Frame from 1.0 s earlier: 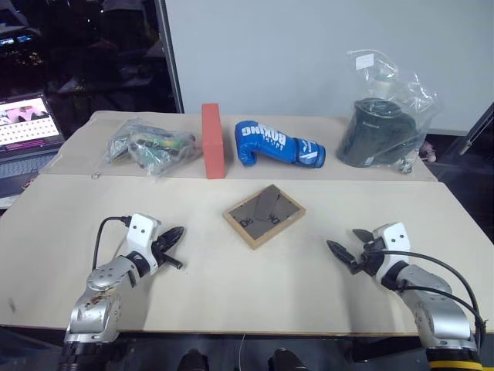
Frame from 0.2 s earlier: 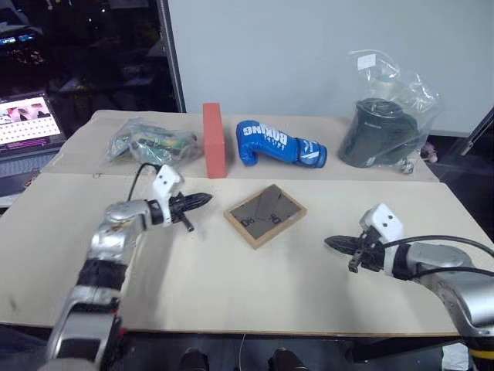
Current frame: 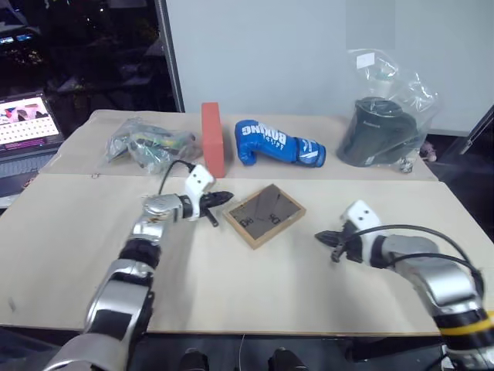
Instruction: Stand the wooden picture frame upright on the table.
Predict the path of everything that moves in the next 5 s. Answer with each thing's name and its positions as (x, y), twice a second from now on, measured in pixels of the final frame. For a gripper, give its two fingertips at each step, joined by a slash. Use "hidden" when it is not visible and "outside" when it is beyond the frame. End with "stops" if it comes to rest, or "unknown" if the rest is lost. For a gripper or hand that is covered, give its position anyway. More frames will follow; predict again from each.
wooden picture frame: (264, 216) (266, 224) (255, 238) (265, 240) (264, 240) (267, 236) (272, 217) (274, 189) (269, 187) (265, 185) (278, 188)
left gripper: (234, 195)/(232, 193) (242, 215)/(241, 214) (225, 231)/(223, 229) (216, 236)/(212, 238) (249, 240)/(237, 251) (259, 239)/(249, 247) (259, 228)/(255, 233) (261, 204)/(257, 209) (256, 202)/(252, 207) (251, 199)/(247, 205) (263, 201)/(259, 206)
right gripper: (314, 236)/(316, 234) (293, 224)/(294, 222) (284, 233)/(285, 232) (294, 238)/(295, 236) (292, 247)/(293, 244) (293, 246)/(294, 244) (298, 233)/(302, 228) (291, 186)/(303, 168) (287, 201)/(298, 180) (306, 206)/(320, 181) (310, 163)/(299, 193)

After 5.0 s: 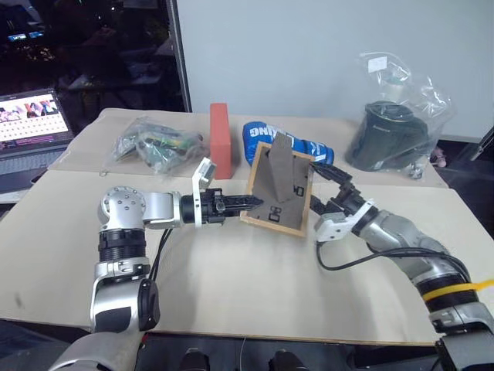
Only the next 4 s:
wooden picture frame: (278, 188) (279, 188) (274, 196) (284, 130) (293, 172) (278, 187) (272, 196) (283, 196) (278, 197)
left gripper: (263, 201)/(259, 206) (264, 200)/(259, 206) (228, 213)/(218, 216) (206, 225)/(191, 208) (205, 223)/(189, 206) (207, 220)/(190, 203) (210, 217)/(194, 201) (213, 220)/(198, 202) (208, 236)/(189, 218)
right gripper: (310, 163)/(299, 193) (298, 170)/(298, 190) (293, 182)/(294, 195) (281, 156)/(292, 150) (289, 189)/(292, 186) (274, 208)/(278, 206) (269, 220)/(275, 215) (320, 237)/(326, 234) (345, 231)/(369, 220)

